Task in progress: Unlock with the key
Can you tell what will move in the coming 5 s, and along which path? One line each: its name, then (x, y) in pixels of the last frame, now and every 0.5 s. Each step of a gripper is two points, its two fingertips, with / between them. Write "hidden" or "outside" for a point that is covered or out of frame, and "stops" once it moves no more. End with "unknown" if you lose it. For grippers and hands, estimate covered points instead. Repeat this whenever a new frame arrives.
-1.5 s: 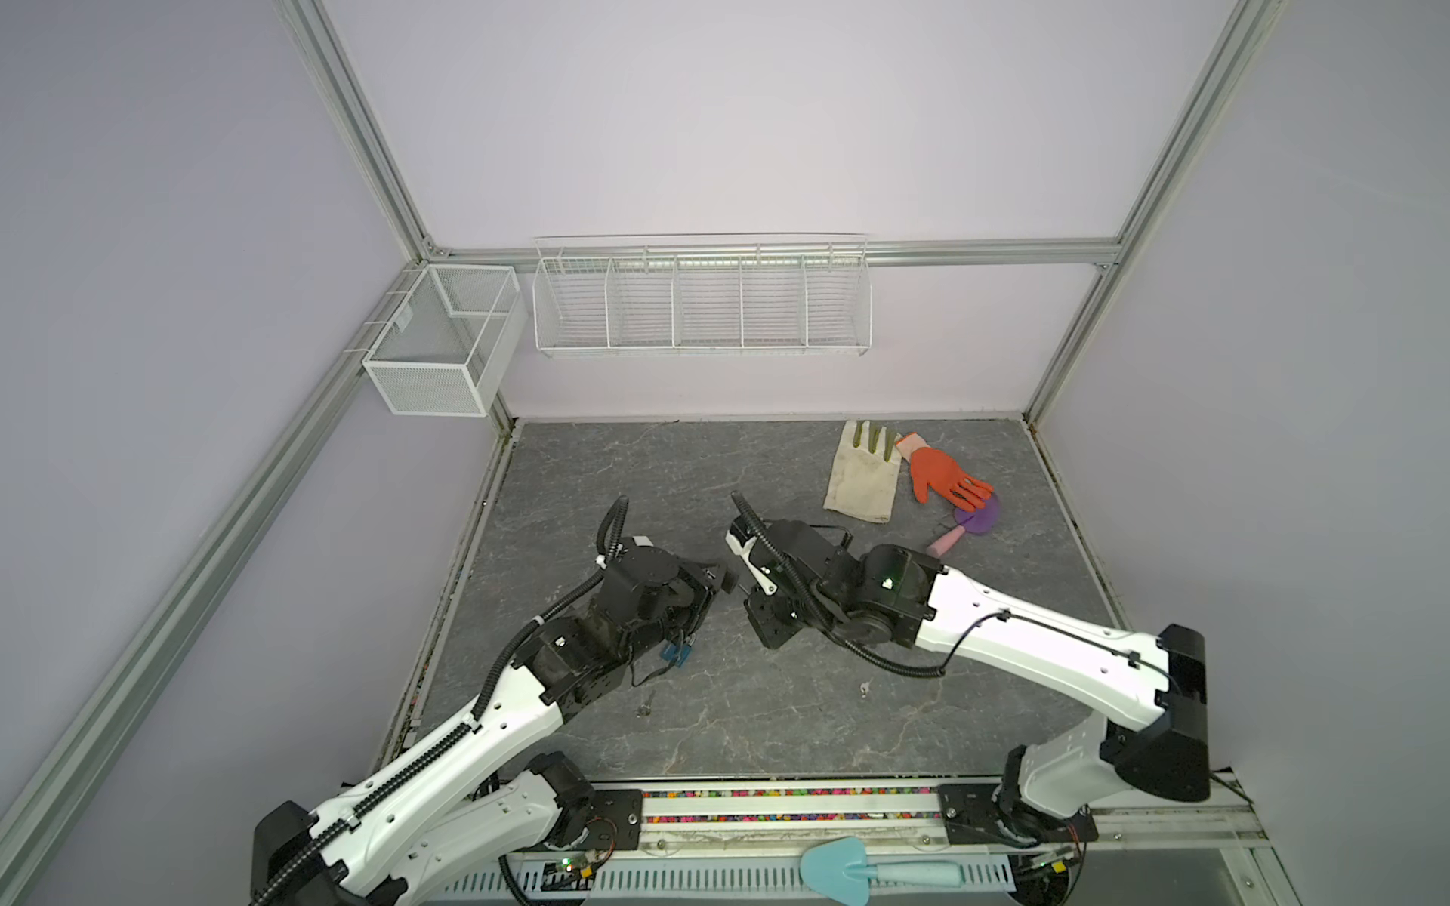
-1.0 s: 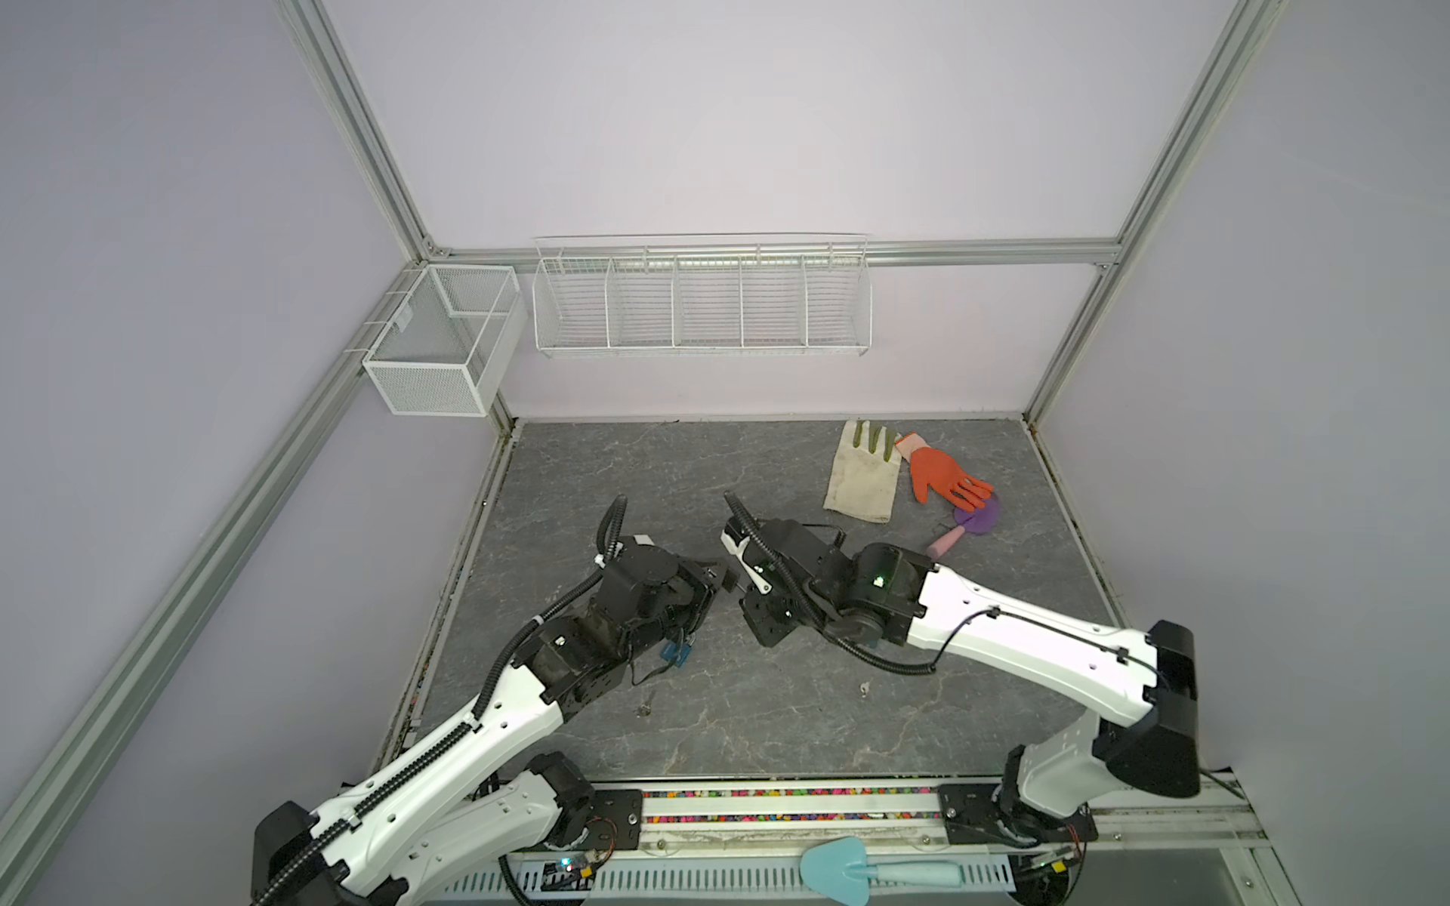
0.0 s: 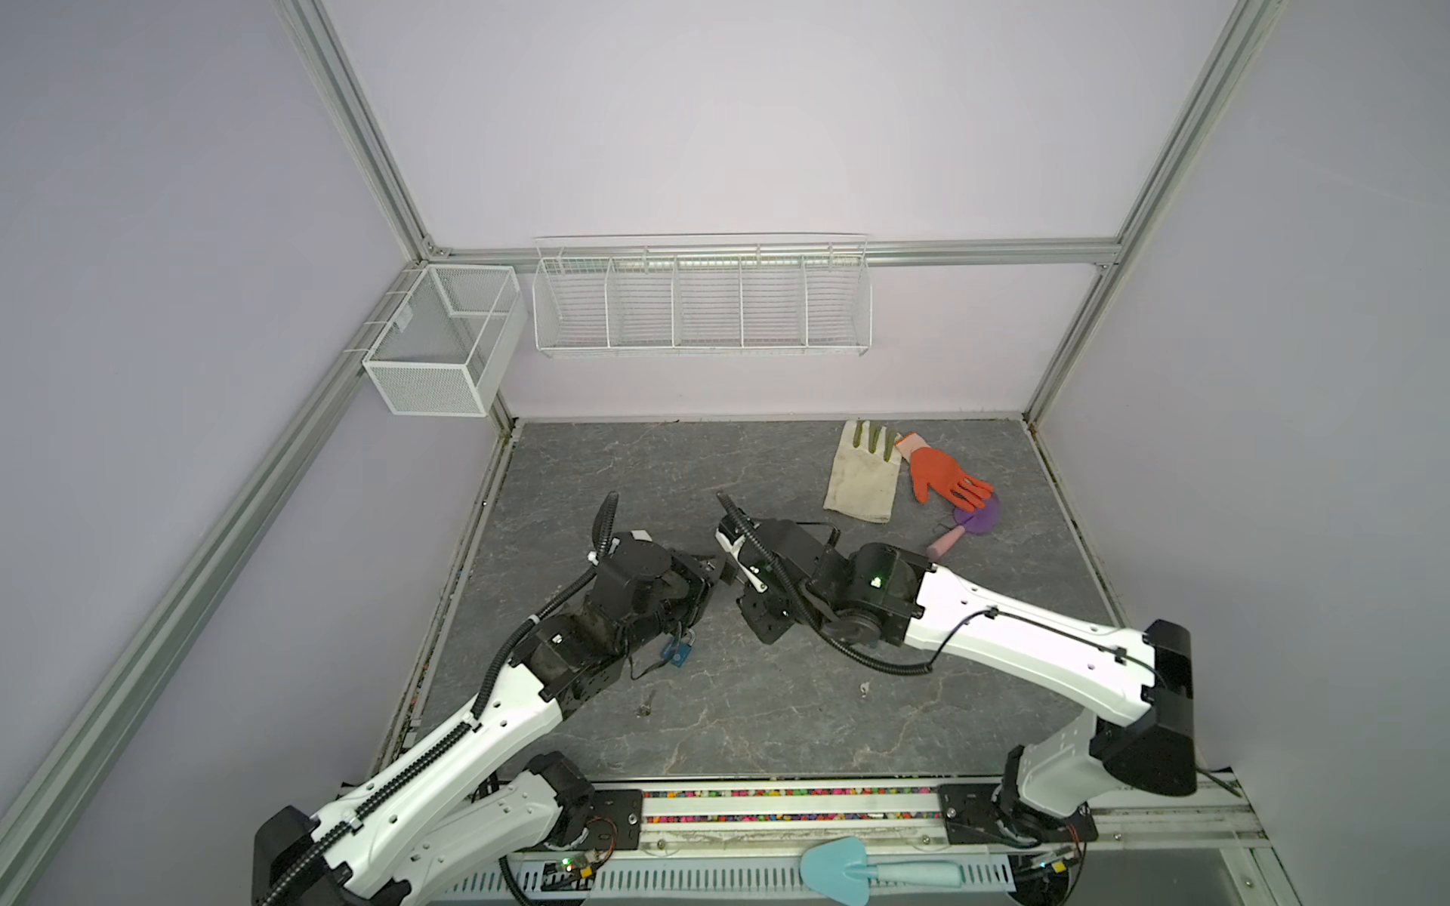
robot's left gripper: (718, 573)/(724, 559) (715, 571)/(719, 556) (710, 570)/(715, 555) (708, 570)/(713, 555) (703, 566)/(709, 552) (702, 568)/(708, 554) (700, 566)/(706, 552) (700, 566)/(706, 552) (709, 560)/(714, 546) (708, 549)/(713, 536) (710, 545)/(716, 533)
robot's right gripper: (747, 592)/(749, 591) (744, 589)/(746, 587) (740, 585)/(741, 584) (735, 588)/(736, 587) (730, 584)/(732, 583) (731, 584)/(733, 583) (726, 581)/(728, 580) (720, 575)/(722, 574) (724, 572)/(726, 571) (721, 563)/(722, 563) (727, 559)/(729, 558)

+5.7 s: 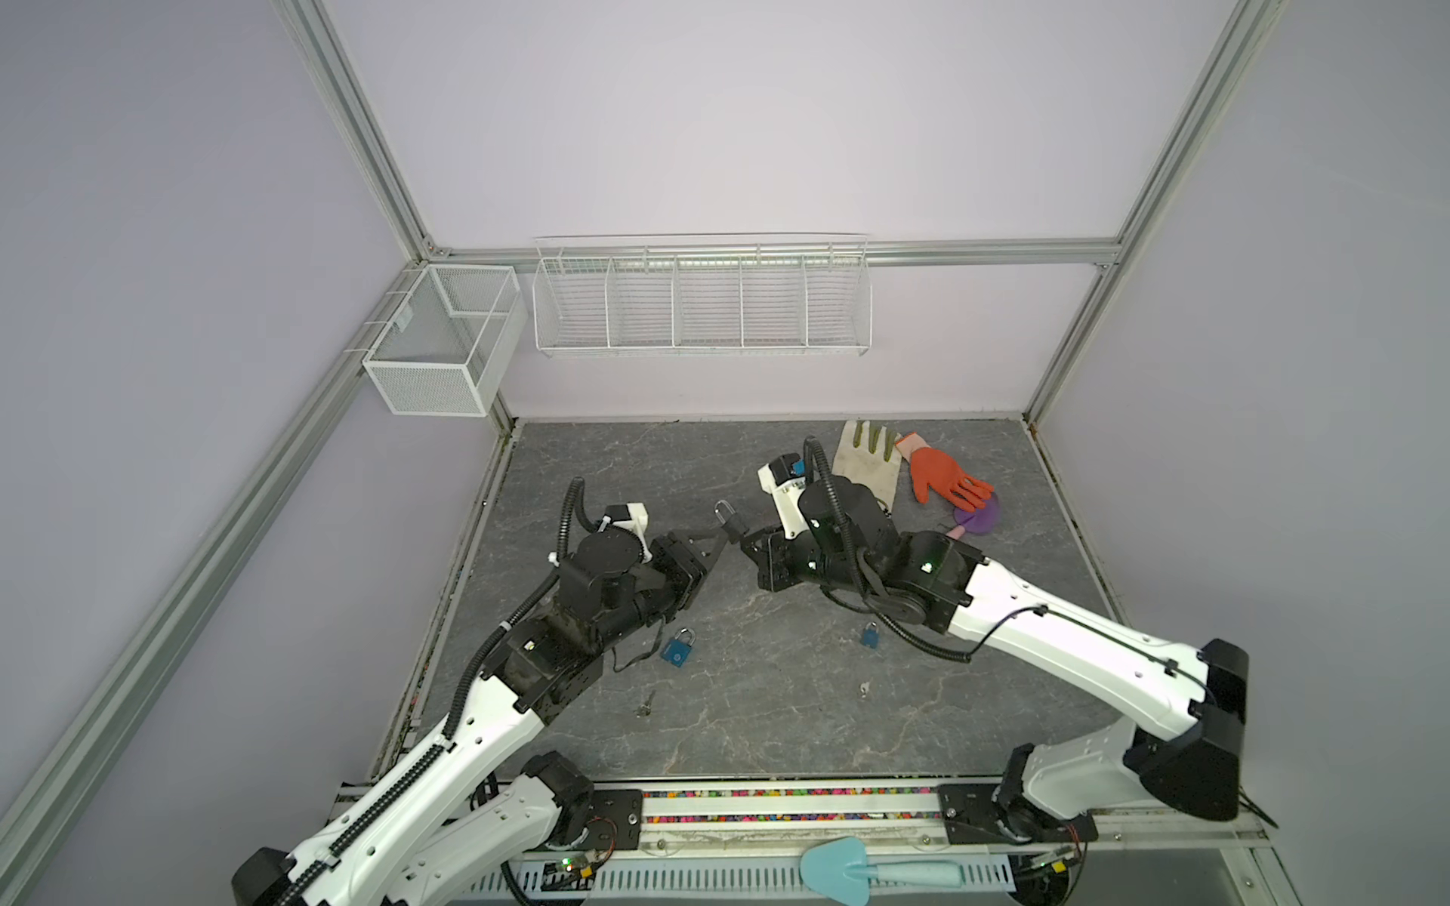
dark padlock with silver shackle: (729, 523) (723, 528) (721, 532) (720, 534) (718, 532) (714, 532) (725, 536) (741, 548) (748, 551) stops
robot's left gripper: (713, 556)/(724, 535) (719, 543)/(736, 518) (714, 547)/(733, 527) (716, 546)/(731, 530) (718, 545)/(729, 531) (712, 541)/(723, 528) (714, 533)/(729, 529) (737, 550)/(753, 559) stops
robot's right gripper: (742, 544)/(743, 543) (732, 548)/(734, 547) (728, 553)/(730, 552) (728, 555)/(729, 554) (729, 556)/(731, 555) (724, 559)/(747, 546) (785, 538)/(834, 515) (774, 542)/(836, 517) (741, 530)/(806, 509) (752, 517)/(814, 497) (772, 524)/(832, 502)

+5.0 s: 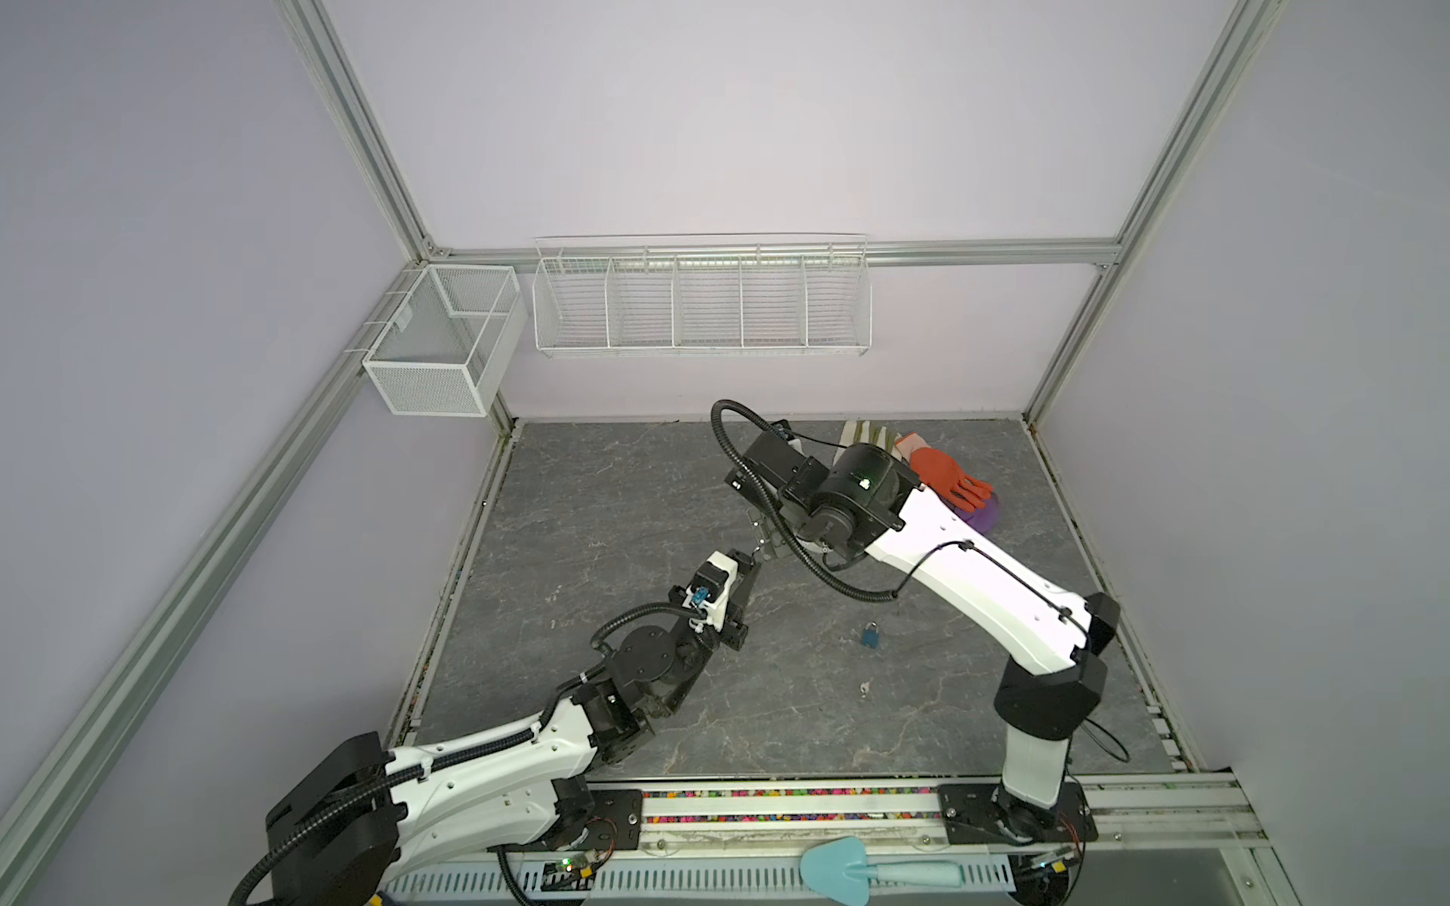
dark padlock with silver shackle: (757, 555) (762, 562) (765, 566) (764, 565) (762, 561) (761, 559) (761, 559) (765, 543) (766, 588) (753, 584) (750, 582)
robot's left gripper: (738, 554)/(756, 564) (744, 556)/(762, 568) (750, 558)/(768, 570) (750, 557)/(768, 569) (749, 554)/(767, 566) (751, 552)/(768, 563) (750, 551)/(767, 563) (746, 541)/(765, 549) (745, 581)/(762, 583) stops
robot's right gripper: (772, 523)/(833, 501) (782, 521)/(839, 493) (766, 540)/(818, 507) (777, 548)/(828, 515) (787, 549)/(840, 516) (775, 562)/(825, 529) (782, 553)/(834, 521) (793, 559)/(844, 529) (834, 576)/(884, 568) stops

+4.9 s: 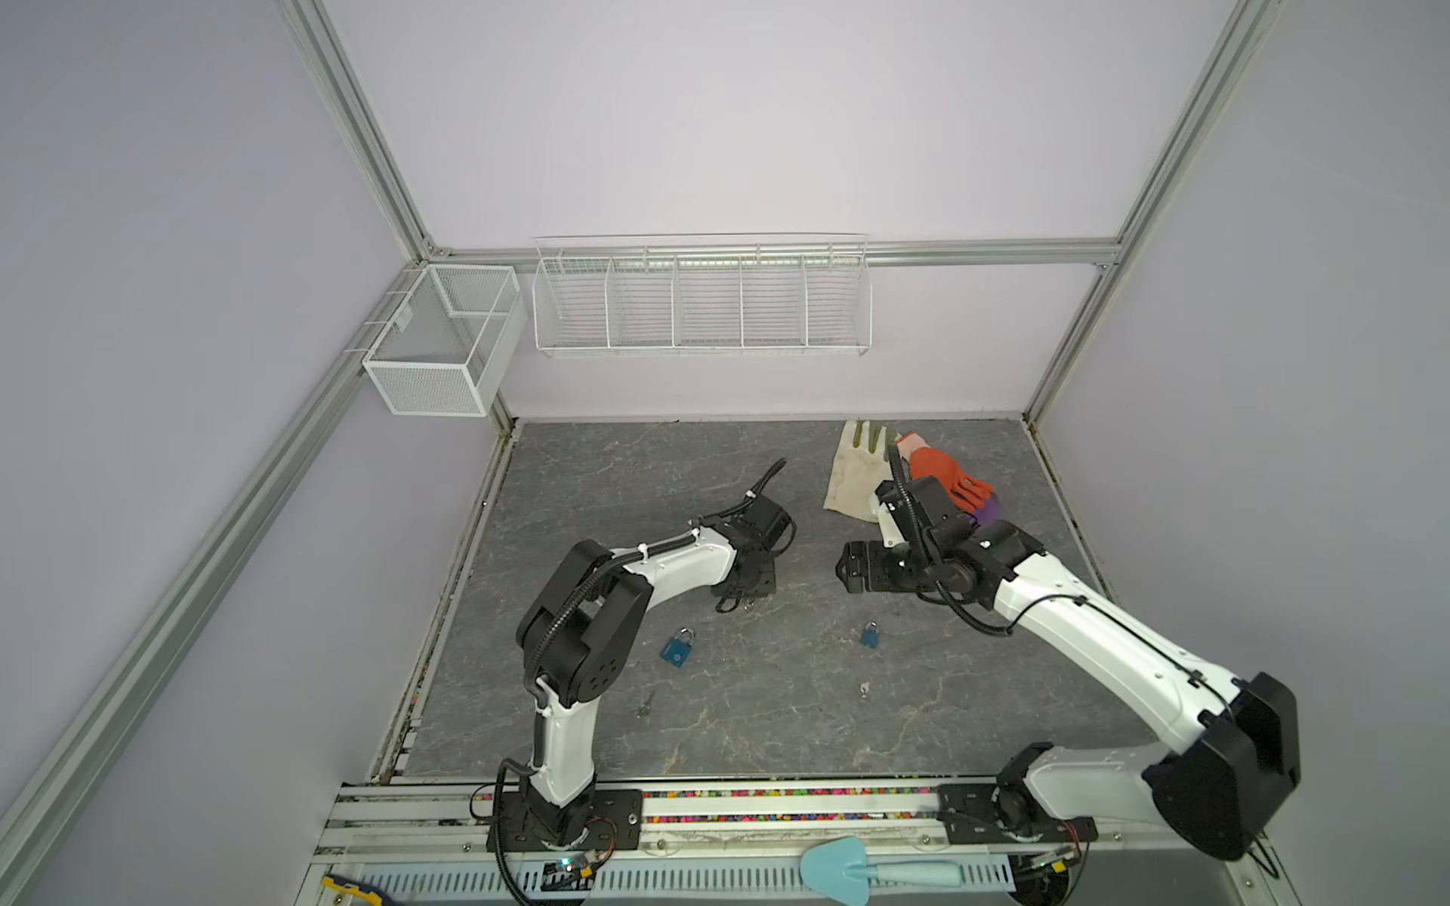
robot's left gripper: (742, 587)/(758, 586) (734, 588)/(761, 586) (736, 556)/(766, 550) (742, 590)/(769, 583) (737, 602)/(764, 595) stops
robot's right gripper: (838, 571)/(886, 571) (840, 574)/(889, 574) (851, 590)/(901, 589) (834, 659)/(889, 650) (839, 683)/(878, 675) (847, 688)/(877, 693) (851, 690)/(867, 697) stops

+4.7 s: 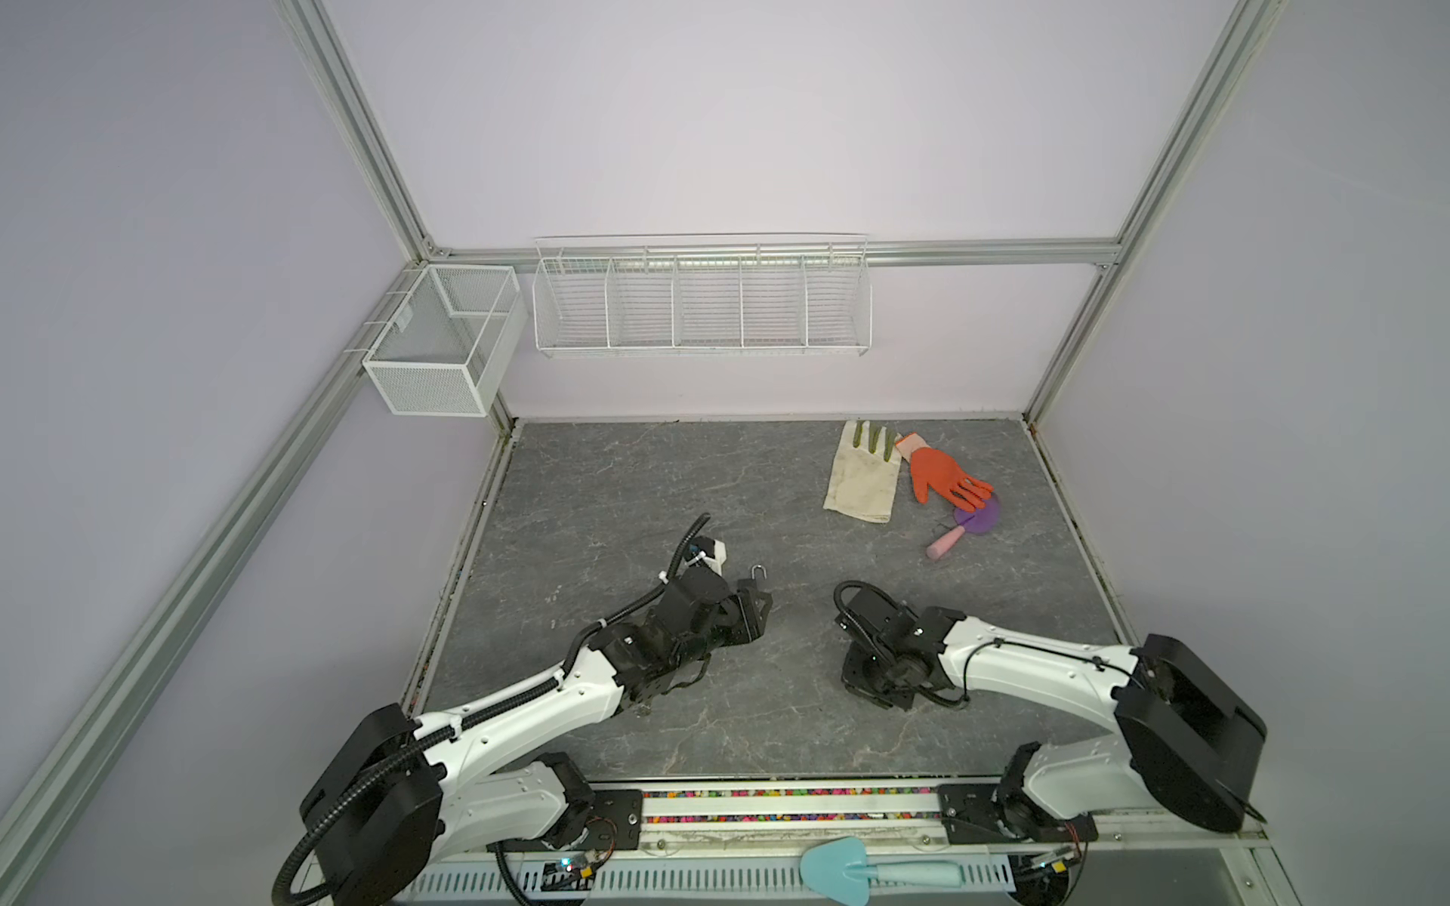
robot's left gripper: (742, 605)/(769, 600) (742, 605)/(769, 600) (742, 605)/(770, 600) (756, 601)/(780, 592) (789, 607)/(805, 586) (823, 607)/(831, 578) (841, 592)/(841, 560) (843, 582)/(840, 556) (841, 571)/(838, 557) (838, 563)/(837, 557) (834, 555)/(834, 553)
robot's right gripper: (852, 686)/(863, 692) (854, 685)/(861, 688) (857, 681)/(859, 681) (860, 672)/(862, 673) (858, 645)/(860, 645) (853, 596)/(855, 597) (848, 582)/(850, 582) stops

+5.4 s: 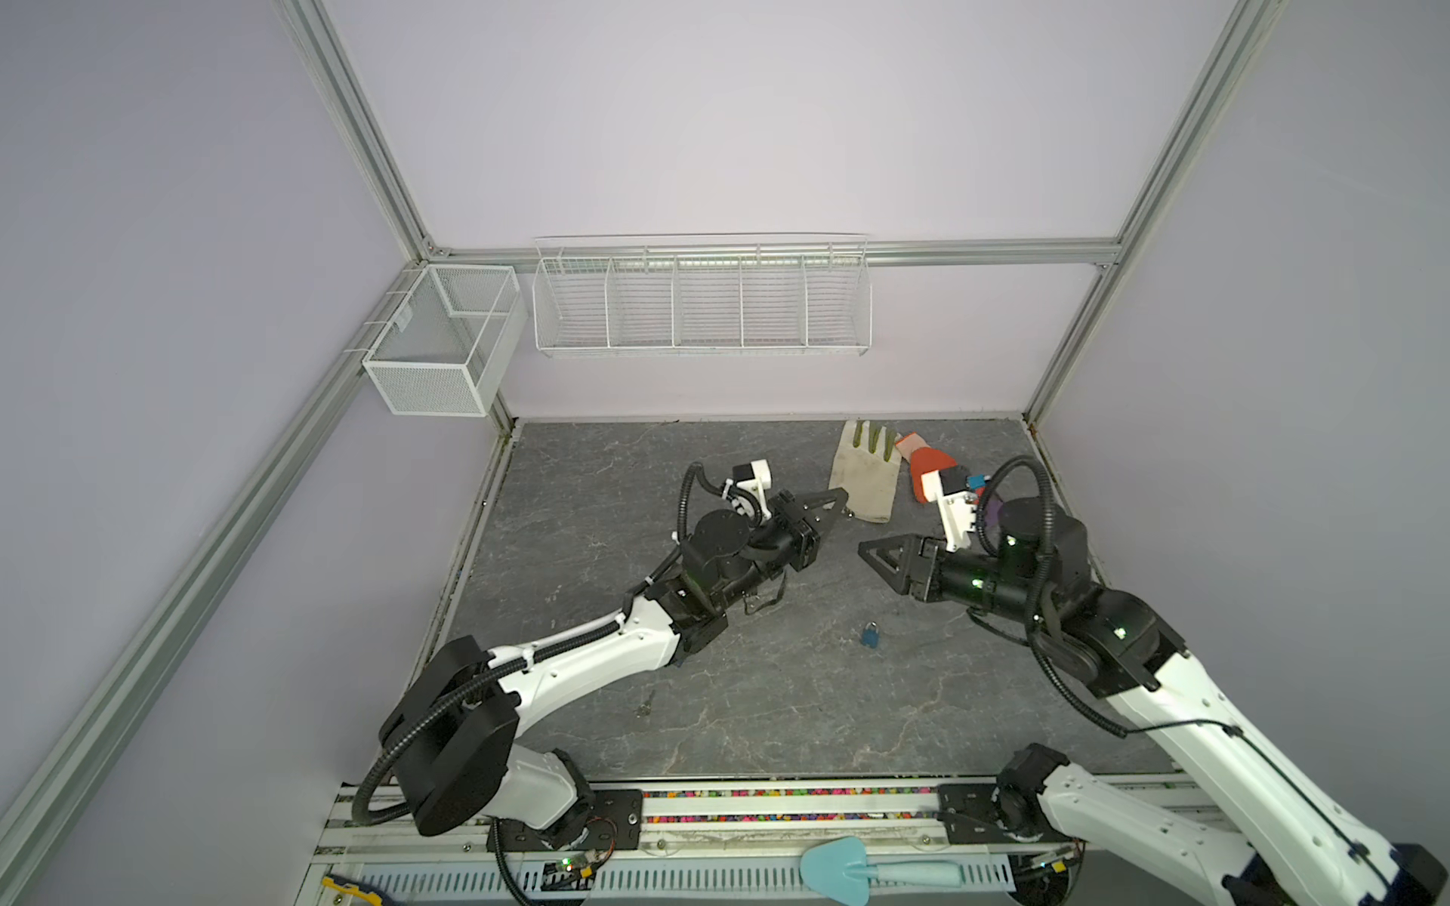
small silver key: (856, 546) (856, 512) (858, 508) (861, 503) (861, 501) (861, 501) (866, 520) (873, 549) (870, 553) (866, 547) (863, 541)
robot's left gripper: (845, 497)/(846, 495) (856, 483)/(857, 483) (867, 482)/(868, 483) (869, 480)/(870, 480) (867, 476)/(868, 477) (865, 475)/(866, 476) (836, 470)/(851, 474) (828, 503)/(847, 507) (868, 530)/(875, 535) (871, 533)/(872, 534) (864, 520)/(865, 520)
robot's right gripper: (858, 549)/(876, 550) (864, 517)/(868, 516) (854, 518)/(854, 515) (856, 512)/(855, 509) (856, 509)/(856, 507) (857, 507)/(857, 507) (857, 526)/(857, 525) (872, 566)/(873, 565) (865, 567)/(865, 566) (863, 560)/(863, 559) (862, 555)/(864, 549)

